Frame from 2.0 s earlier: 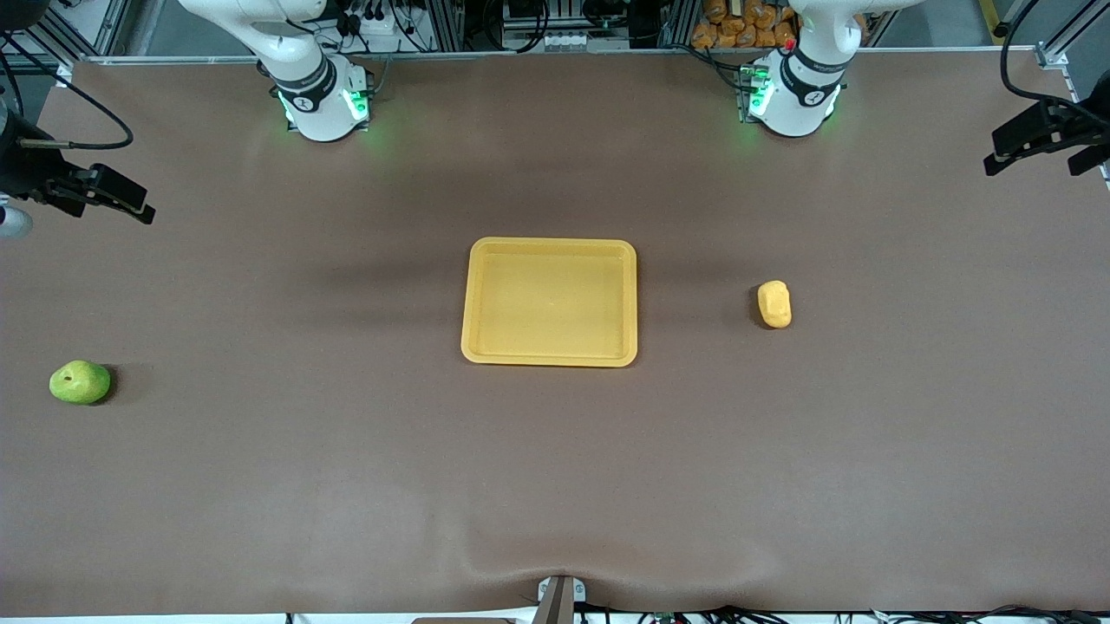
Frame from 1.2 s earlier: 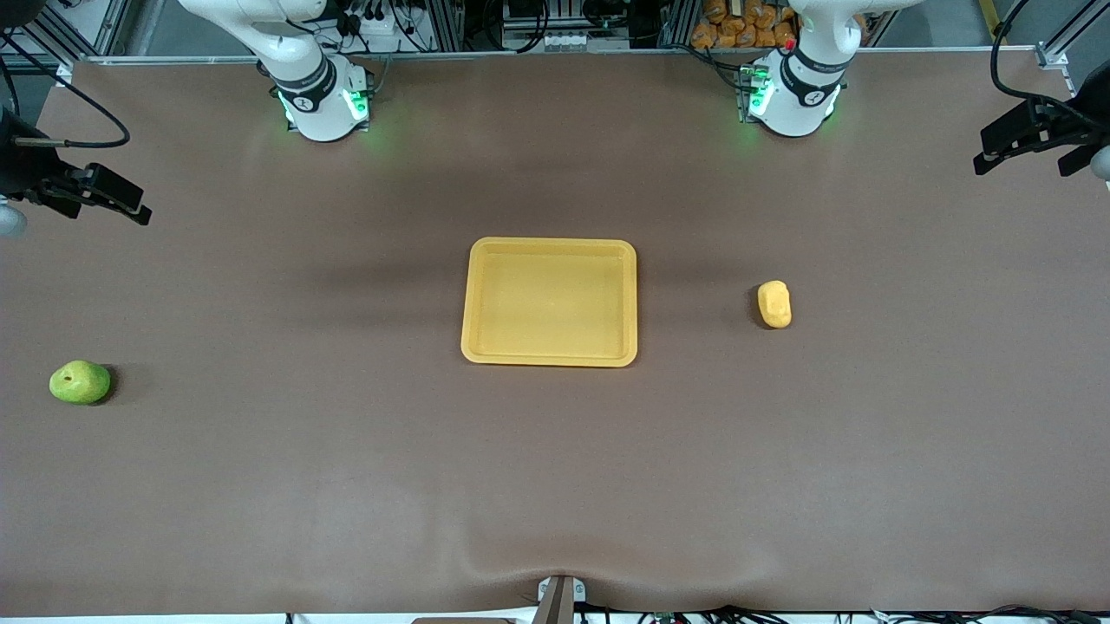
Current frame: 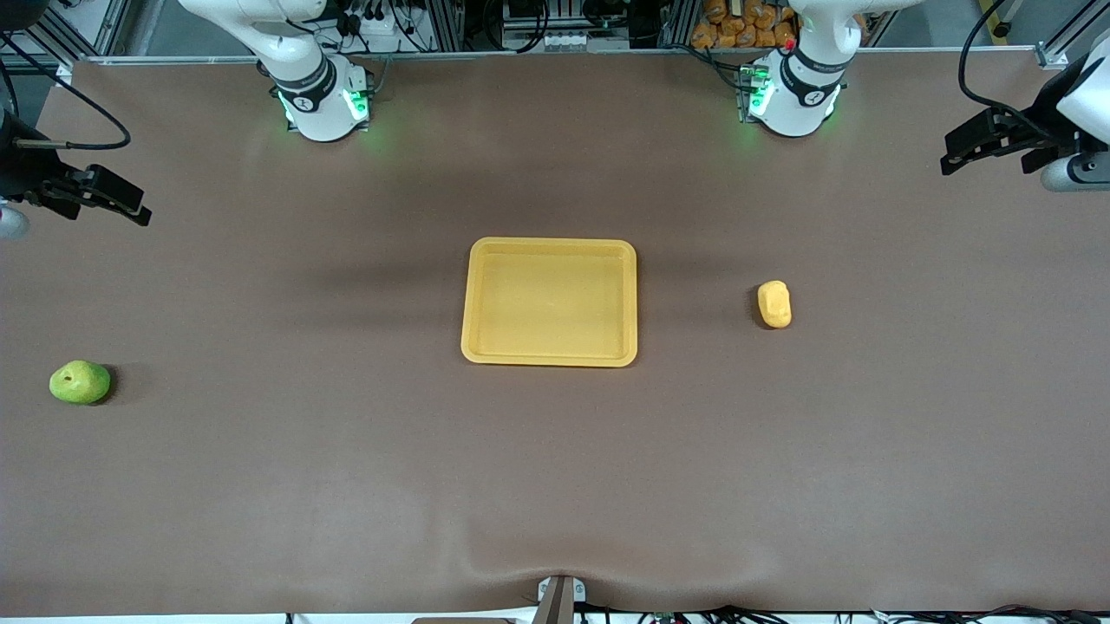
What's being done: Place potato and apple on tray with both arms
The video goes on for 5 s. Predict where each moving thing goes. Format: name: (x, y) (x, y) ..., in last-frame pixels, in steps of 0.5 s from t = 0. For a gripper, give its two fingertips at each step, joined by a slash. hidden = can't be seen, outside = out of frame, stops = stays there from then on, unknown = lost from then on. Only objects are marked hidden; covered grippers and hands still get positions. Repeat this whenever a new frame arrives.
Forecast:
robot's left gripper: (950, 176)/(1027, 172) (929, 186)/(1003, 184) (904, 207)/(974, 206) (884, 230)/(950, 231) (858, 249)/(920, 250) (815, 261)/(873, 260) (799, 278)/(852, 279) (783, 293)/(833, 294) (768, 307)/(814, 308) stops
robot's right gripper: (81, 214)/(147, 219) (82, 219)/(147, 224) (80, 229)/(144, 235) (72, 246)/(135, 254) (68, 271)/(131, 279) (70, 318)/(131, 327) (76, 338)/(135, 349) (60, 337)/(115, 349) (46, 343)/(101, 355) (30, 352)/(84, 361) (24, 360)/(76, 365)

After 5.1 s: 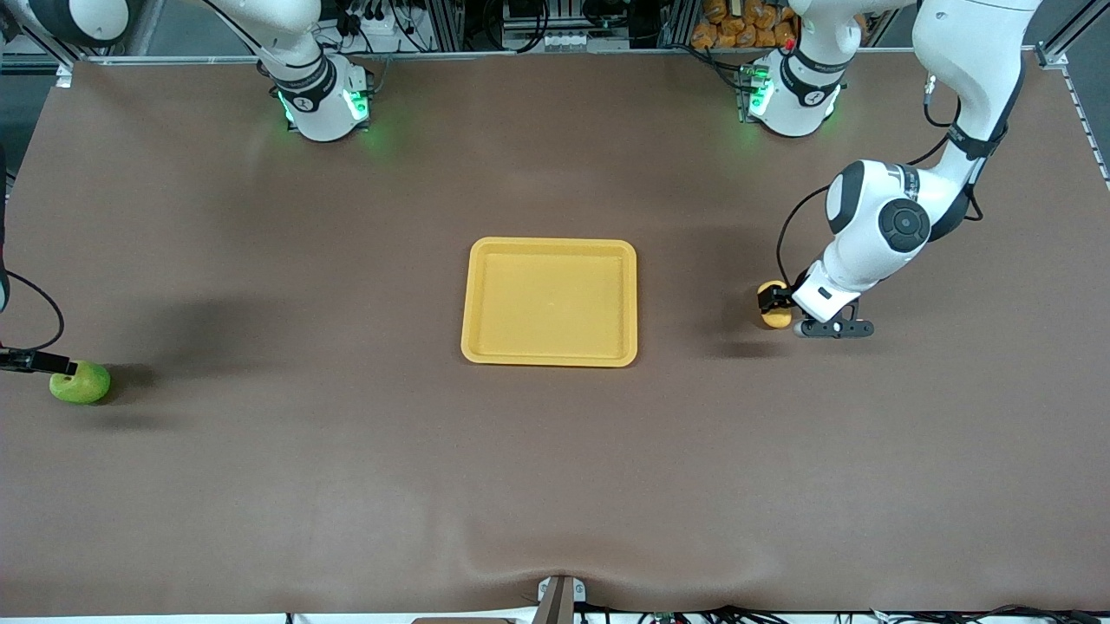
green apple: (80, 381) (80, 381) (80, 381) (80, 381) (80, 381) (82, 381) (88, 370) (90, 358) (97, 345) (121, 331) (146, 317)
yellow potato: (774, 303) (774, 303) (775, 305) (775, 307) (765, 312) (724, 310) (696, 309) hidden hidden hidden hidden
robot's left gripper: (769, 313)/(807, 312) (768, 312)/(804, 312) (770, 312)/(796, 312) (771, 313)/(793, 313) (765, 321)/(787, 321) (717, 316)/(741, 318) (667, 313)/(691, 315) (623, 313)/(647, 316) (608, 316)/(632, 319) stops
robot's right gripper: (20, 365)/(72, 369) (20, 372)/(73, 370) (30, 375)/(80, 375) (49, 375)/(93, 381) (58, 373)/(100, 379) (66, 373)/(101, 378) (74, 361)/(108, 365) (73, 347)/(108, 350) (65, 339)/(104, 342) (86, 320)/(127, 323) (123, 308)/(166, 310)

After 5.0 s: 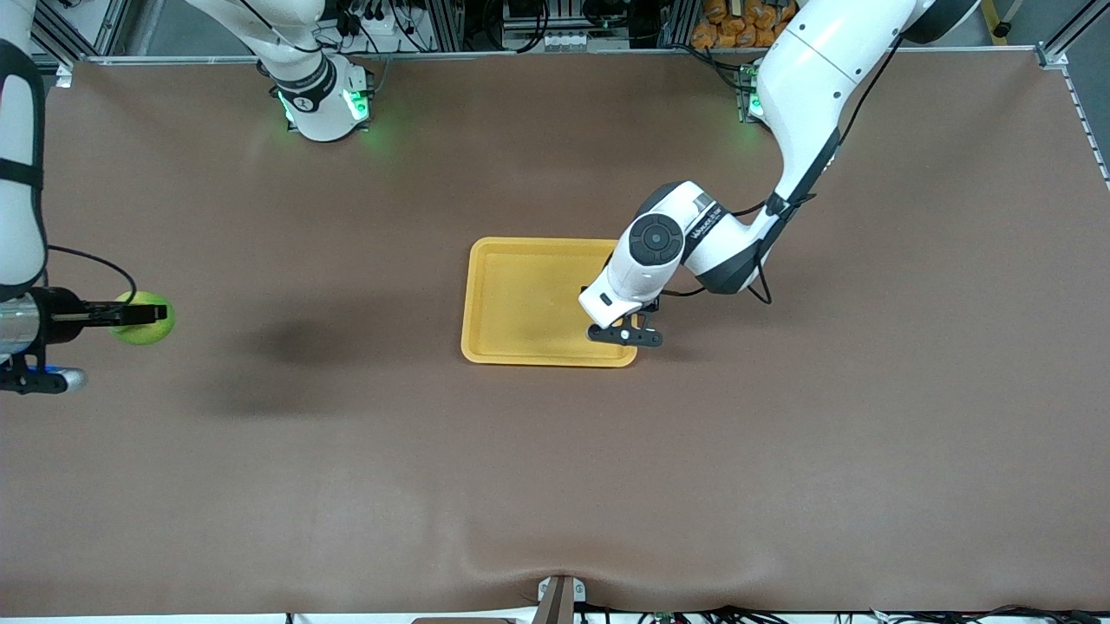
green apple: (144, 317) (201, 305) (259, 292) (320, 288) (389, 290) (446, 294) (484, 300) (489, 299) stops
robot's left gripper: (602, 314)/(625, 316) (598, 314)/(634, 316) (596, 323)/(642, 325) (639, 322)/(691, 320) (706, 325)/(764, 315) (774, 314)/(835, 297) (804, 295)/(869, 277) (862, 285)/(934, 272) (946, 237)/(1024, 233) (949, 204)/(1026, 201) (945, 172)/(1022, 168)
robot's right gripper: (122, 309)/(164, 311) (180, 295)/(223, 299) (239, 282)/(283, 285) (301, 278)/(345, 279) (363, 278)/(407, 279) (426, 283)/(467, 285) (462, 287)/(501, 290) (474, 290)/(512, 293) stops

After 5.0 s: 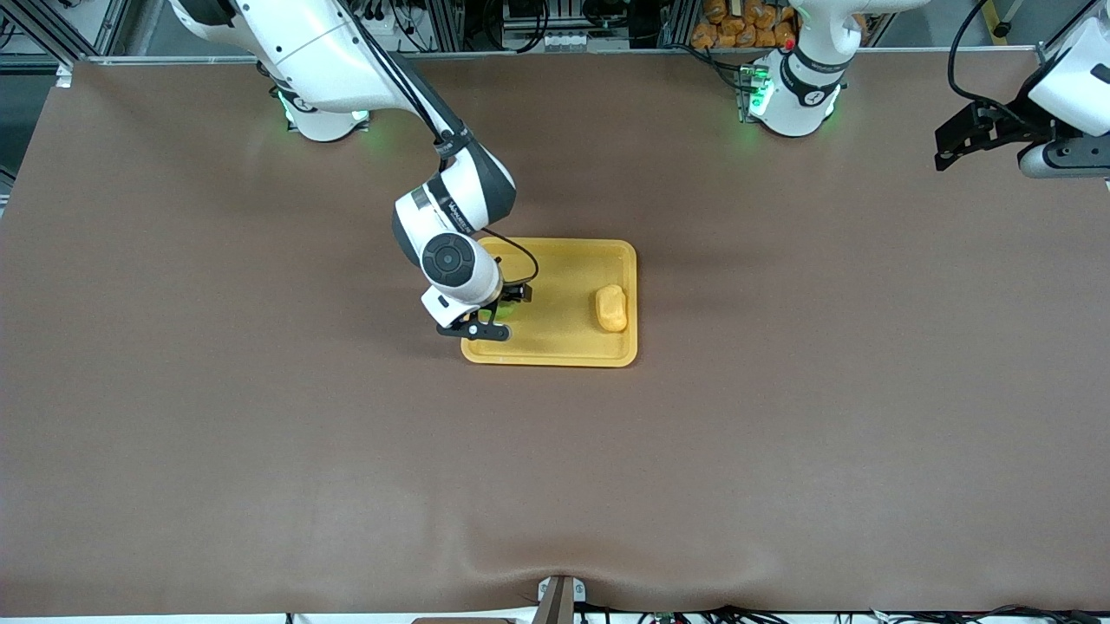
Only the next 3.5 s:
robot's left gripper: (945, 172)/(1022, 169) (939, 169)/(1013, 167) (939, 172)/(1015, 169) (948, 182)/(1025, 179) (953, 194)/(1030, 191) stops
robot's right gripper: (473, 292)/(517, 296) (450, 284)/(498, 289) (409, 284)/(461, 294) (316, 290)/(375, 302) (227, 312)/(290, 321) (130, 323)/(192, 334) (61, 308)/(126, 321) (24, 280)/(91, 290)

